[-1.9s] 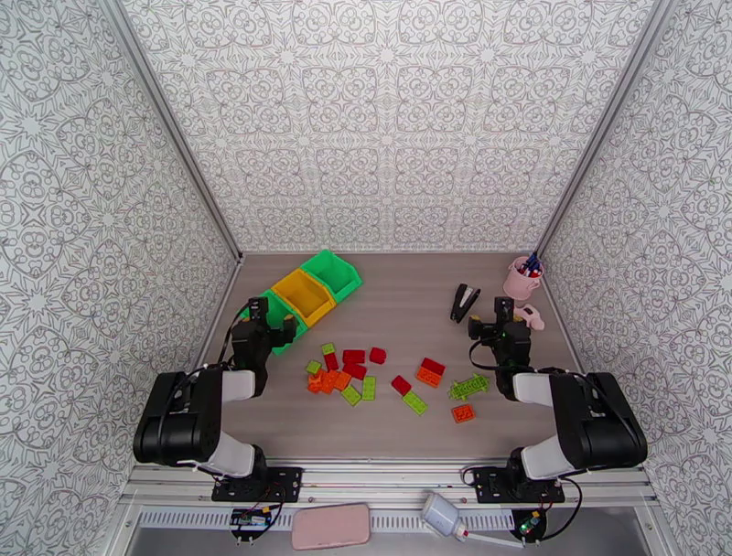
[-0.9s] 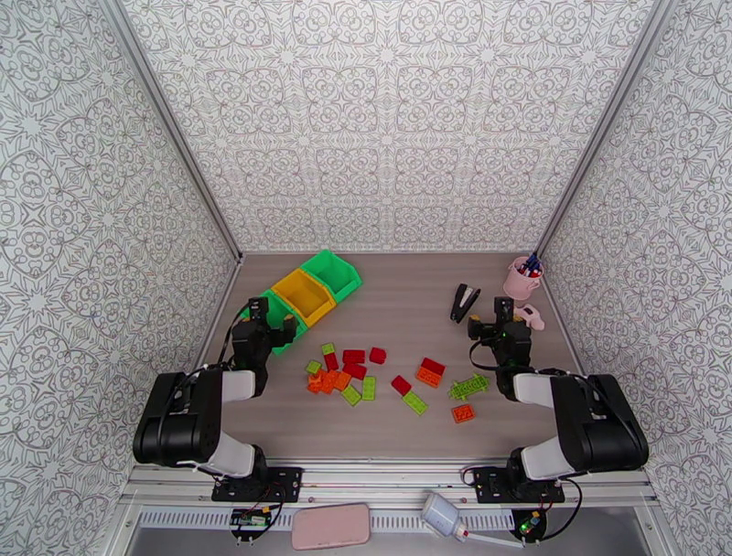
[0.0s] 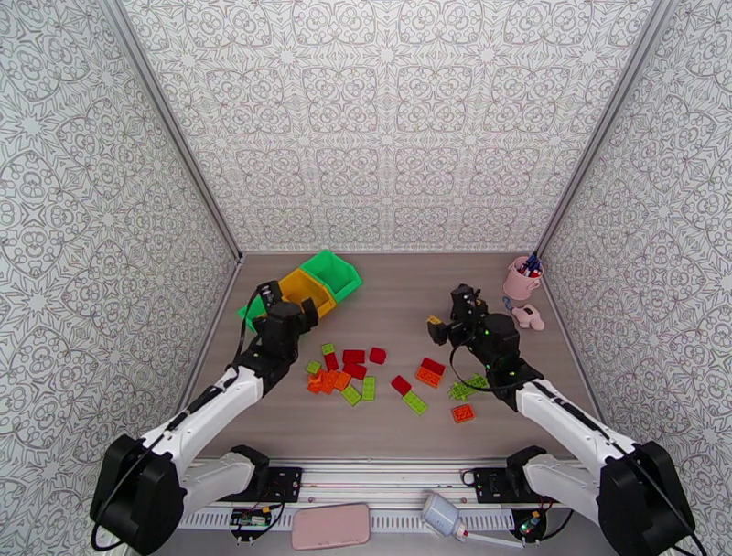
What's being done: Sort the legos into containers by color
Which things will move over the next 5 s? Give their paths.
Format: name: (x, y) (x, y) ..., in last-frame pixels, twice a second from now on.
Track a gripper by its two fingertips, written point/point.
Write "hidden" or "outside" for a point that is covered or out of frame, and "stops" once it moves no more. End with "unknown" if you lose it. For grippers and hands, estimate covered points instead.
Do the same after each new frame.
green plastic bin: (272, 320) (272, 320) (272, 320) (274, 319) (281, 316) (307, 306) (334, 299) (341, 297) stops
yellow plastic bin: (303, 297) (303, 297) (303, 297) (306, 297) (314, 297) (344, 296) (372, 293) (378, 292) stops
green plastic bin: (332, 276) (332, 276) (332, 276) (335, 277) (344, 279) (380, 285) (409, 288) (415, 288) stops
left gripper: (260, 318)/(308, 301) (284, 313)/(313, 309) (293, 313)/(307, 312) (295, 314)/(306, 312) (302, 314)/(311, 312) (331, 311)/(339, 309) (356, 306)/(363, 305) (358, 304)/(369, 302) (338, 292)/(366, 288) (323, 317)/(366, 323) (349, 338)/(380, 369)
right gripper: (429, 319)/(477, 300) (379, 342)/(420, 309) (375, 342)/(416, 309) (378, 341)/(421, 307) (380, 340)/(425, 306) (381, 341)/(425, 307) (383, 342)/(427, 310) (384, 341)/(429, 310) (388, 338)/(435, 312) (418, 339)/(462, 332) (426, 354)/(458, 364)

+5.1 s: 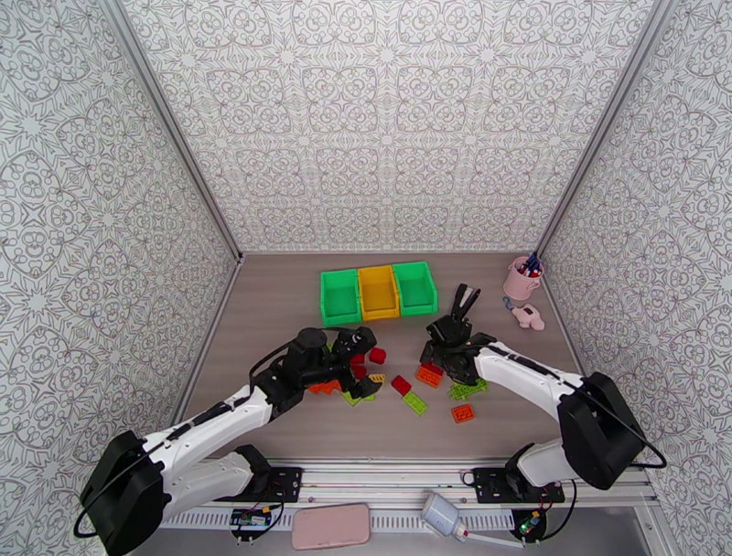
long red lego brick: (432, 366) (432, 366) (433, 366) hidden hidden hidden hidden (412, 287) stops
left gripper: (356, 342)/(383, 378) (359, 345)/(385, 383) (359, 347)/(384, 384) (357, 344)/(385, 380) (355, 342)/(385, 375) (357, 342)/(387, 374) (364, 345)/(392, 380) (372, 348)/(396, 387) stops
right gripper: (426, 358)/(455, 371) (417, 358)/(451, 373) (422, 363)/(446, 373) (416, 332)/(438, 342) (411, 302)/(430, 311) (414, 294)/(434, 304) (429, 318)/(454, 332) (445, 343)/(475, 360) (452, 361)/(478, 380) (456, 376)/(477, 398) (460, 376)/(477, 394)

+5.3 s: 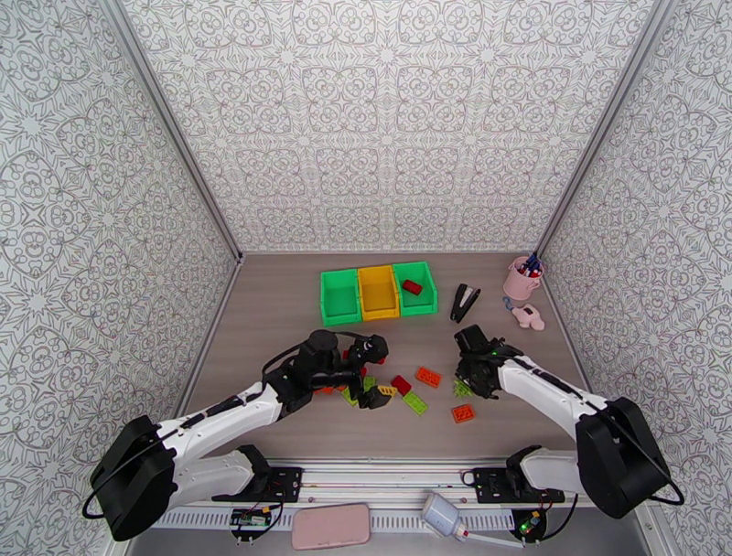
lime green lego chassis: (470, 383) (448, 329) (406, 287) (385, 290) (374, 294) stops
long orange lego brick: (428, 376) (428, 376) (428, 376) (428, 376) (428, 376) (428, 376) (428, 376) (429, 375) (398, 329) (360, 272) (343, 269)
left gripper: (374, 352)/(396, 391) (364, 345)/(390, 384) (350, 342)/(380, 375) (346, 342)/(376, 376) (349, 345)/(377, 383) (354, 350)/(377, 390) (352, 350)/(377, 390) (349, 351)/(374, 391) (342, 351)/(370, 389) (334, 350)/(365, 386) (326, 350)/(359, 383)
right gripper: (462, 376)/(477, 391) (439, 328)/(457, 333) (400, 284)/(416, 287) (378, 284)/(397, 284) (390, 311)/(410, 289) (411, 356)/(431, 323) (418, 384)/(436, 356) (423, 382)/(434, 367) (394, 338)/(403, 324) (357, 284)/(366, 269) (340, 280)/(348, 265)

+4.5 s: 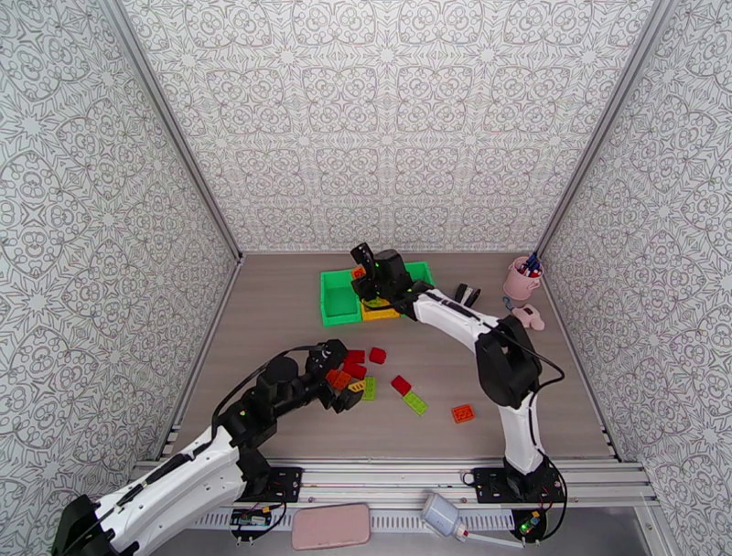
long orange lego brick: (360, 272) (343, 269) (340, 301) (340, 301) (340, 301) (340, 301) (340, 301) hidden (340, 301) stops
red lego brick: hidden (331, 362) (331, 362) (331, 362) (331, 362) (332, 358) (336, 349) (351, 332) (375, 328) (406, 345) (404, 352)
left gripper: (334, 350)/(365, 386) (326, 350)/(359, 383) (295, 347)/(342, 354) (306, 350)/(340, 353) (316, 353)/(338, 352) (324, 351)/(339, 348) (329, 341)/(344, 339) (344, 324)/(359, 324) (368, 318)/(383, 320) (406, 333)/(420, 340) (410, 339)/(423, 346)
right gripper: (357, 284)/(366, 269) (340, 280)/(348, 265) (340, 291)/(365, 264) (354, 307)/(382, 278) (368, 323)/(398, 292) (379, 334)/(412, 301) (387, 337)/(423, 303) (398, 340)/(441, 309) (406, 335)/(454, 310) (437, 350)/(486, 331) (440, 353)/(489, 333)

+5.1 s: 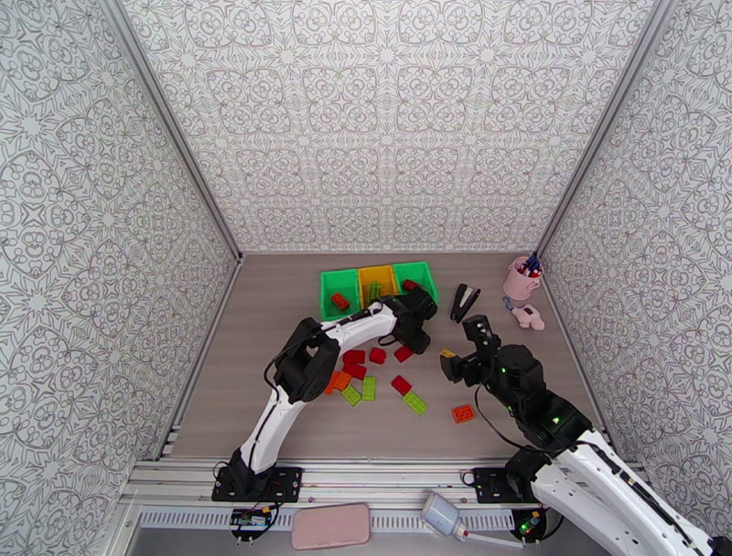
left gripper: (411, 340)/(423, 348) (411, 338)/(424, 346) (410, 337)/(423, 344) (411, 330)/(425, 337) (412, 316)/(427, 322) (409, 292)/(424, 297) (389, 282)/(404, 286) (372, 284)/(395, 288) (352, 300)/(388, 307) (335, 328)/(375, 347) (341, 340)/(374, 370)
right gripper: (440, 354)/(489, 333) (441, 354)/(491, 333) (440, 354)/(487, 335) (433, 359)/(470, 341) (432, 361)/(467, 344) (426, 357)/(462, 341) (420, 355)/(453, 340) (417, 354)/(450, 340) (412, 354)/(441, 338) (398, 357)/(422, 340) (395, 360)/(414, 346)

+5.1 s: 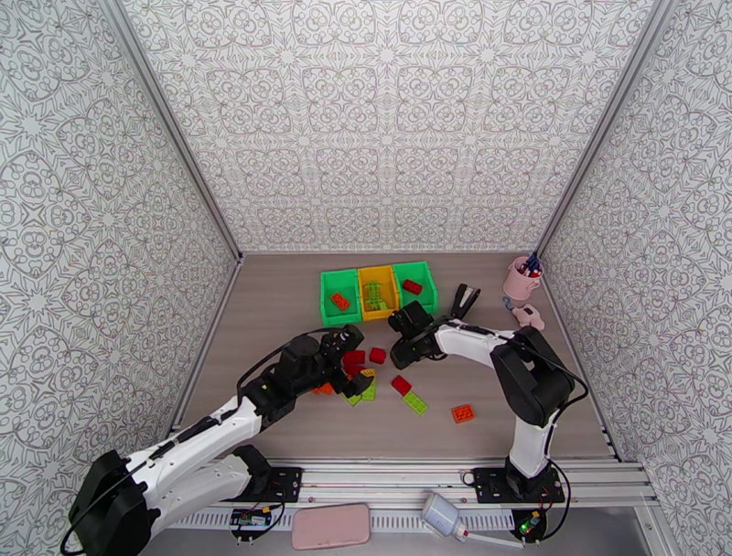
left gripper: (342, 342)/(374, 373) (345, 342)/(377, 374) (348, 344)/(379, 376) (352, 345)/(380, 379) (355, 347)/(382, 381) (344, 344)/(376, 363) (333, 340)/(371, 346) (336, 348)/(369, 350) (342, 358)/(369, 360) (344, 357)/(367, 359) (347, 350)/(369, 352)
right gripper: (395, 360)/(413, 347) (397, 357)/(413, 347) (400, 335)/(416, 325) (404, 313)/(420, 304) (407, 291)/(423, 283) (407, 301)/(429, 287) (407, 312)/(435, 292) (406, 320)/(435, 298) (405, 326)/(433, 304) stops

